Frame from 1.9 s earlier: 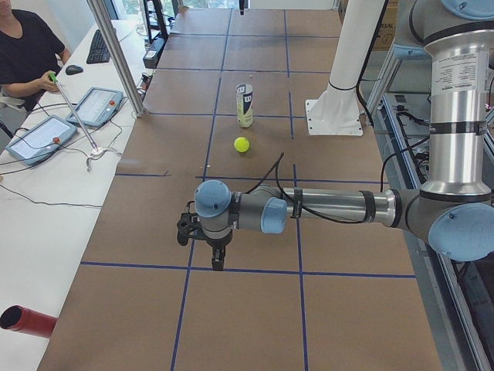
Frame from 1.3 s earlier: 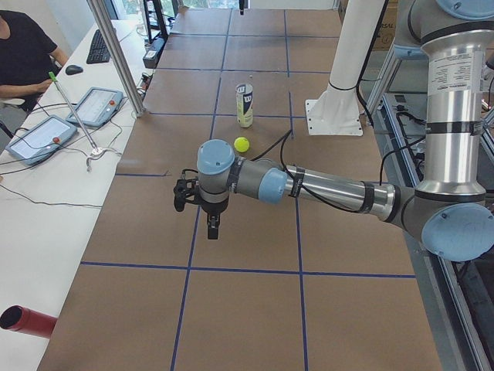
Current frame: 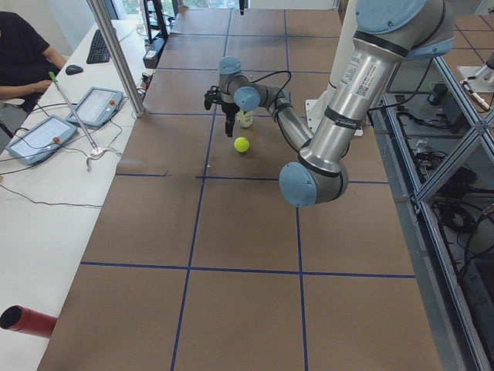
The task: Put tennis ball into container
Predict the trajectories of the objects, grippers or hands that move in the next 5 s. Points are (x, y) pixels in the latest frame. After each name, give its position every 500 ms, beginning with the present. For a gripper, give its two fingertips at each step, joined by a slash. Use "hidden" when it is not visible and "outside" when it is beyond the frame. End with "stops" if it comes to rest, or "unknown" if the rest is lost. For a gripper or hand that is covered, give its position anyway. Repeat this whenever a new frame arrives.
yellow tennis ball: (242, 145) (242, 145) (242, 145) (242, 145) (242, 145) (241, 145) (241, 145) (241, 146) (240, 144) (239, 142) (238, 127)
robot's left gripper: (230, 137)/(233, 122) (234, 141)/(237, 127) (235, 146)/(237, 132) (238, 150)/(241, 136) (243, 151)/(246, 137) (245, 151)/(247, 137) (242, 153)/(245, 139) (238, 155)/(240, 141) (237, 154)/(240, 140) (237, 151)/(239, 141) (233, 138)/(235, 128)

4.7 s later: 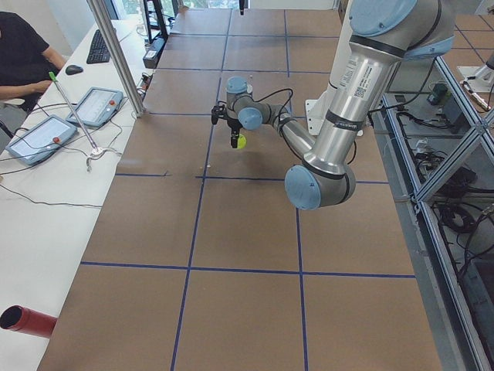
yellow tennis ball: (239, 141) (237, 116) (236, 94) (238, 87) (240, 82) (242, 81) (244, 80) (244, 84) (244, 88) stops
robot's left gripper: (235, 148)/(237, 138) (229, 128)/(231, 119) (231, 99)/(233, 90) (235, 90)/(236, 81) (238, 89)/(239, 79) (241, 87)/(242, 78) (241, 88)/(242, 78) (242, 89)/(244, 74) (244, 94)/(245, 78) (219, 118)/(223, 102) (188, 186)/(196, 167)

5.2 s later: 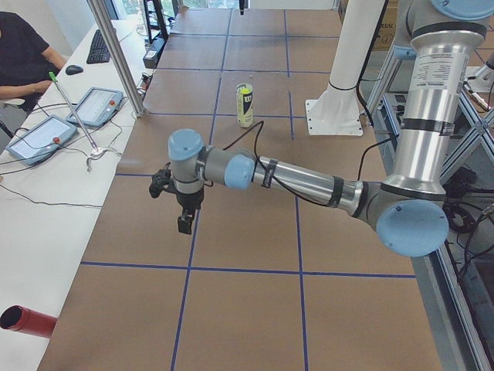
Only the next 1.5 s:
robot's left gripper: (188, 231)/(197, 209) (200, 274)/(208, 248) (208, 276)/(214, 249) (217, 272)/(219, 244)

